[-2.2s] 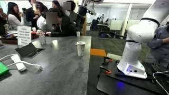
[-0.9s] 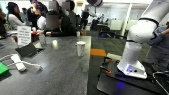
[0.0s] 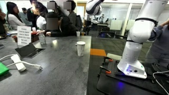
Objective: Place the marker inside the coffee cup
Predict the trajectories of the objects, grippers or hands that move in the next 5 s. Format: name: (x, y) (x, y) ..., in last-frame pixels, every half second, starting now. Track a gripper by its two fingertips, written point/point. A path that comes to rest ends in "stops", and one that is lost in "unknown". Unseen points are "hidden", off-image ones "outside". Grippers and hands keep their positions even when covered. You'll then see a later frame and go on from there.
gripper: (87, 35)/(85, 36) (86, 36)/(84, 38) (85, 40)/(82, 42) (84, 42)/(81, 43) (83, 43)/(81, 45) (83, 45)/(81, 46) (83, 46)/(82, 47) (81, 44)/(80, 45) (81, 39)/(81, 39) (81, 35)/(81, 36) (81, 35)/(81, 36)

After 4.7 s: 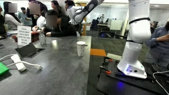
marker with blue cap: (83, 45) (83, 45) (83, 45) (83, 45) (83, 45) (83, 45) (83, 45) (83, 45) (83, 45) (81, 43) (77, 38)
gripper: (80, 34)/(81, 35) (82, 34)/(82, 37) (83, 36)/(83, 38) (81, 39)/(81, 41) (81, 40)/(81, 42) (82, 42)/(82, 44) (81, 43)/(81, 45) (81, 45)/(81, 46) (81, 45)/(81, 45) (78, 43)/(79, 43) (75, 37)/(75, 37)

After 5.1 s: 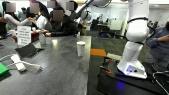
marker with blue cap: (77, 37) (75, 36) (73, 35) (76, 34) (78, 33) (79, 35) (78, 37) (78, 39) (81, 45) (81, 48) (81, 48)
gripper: (75, 37)/(75, 37) (73, 36)/(73, 36) (71, 34)/(71, 34) (73, 33)/(74, 34) (76, 32)/(77, 32) (76, 34)/(78, 34) (75, 35)/(77, 36) (76, 36)/(77, 37) (75, 36)/(78, 37) (76, 37)/(80, 37) (73, 35)/(74, 36)

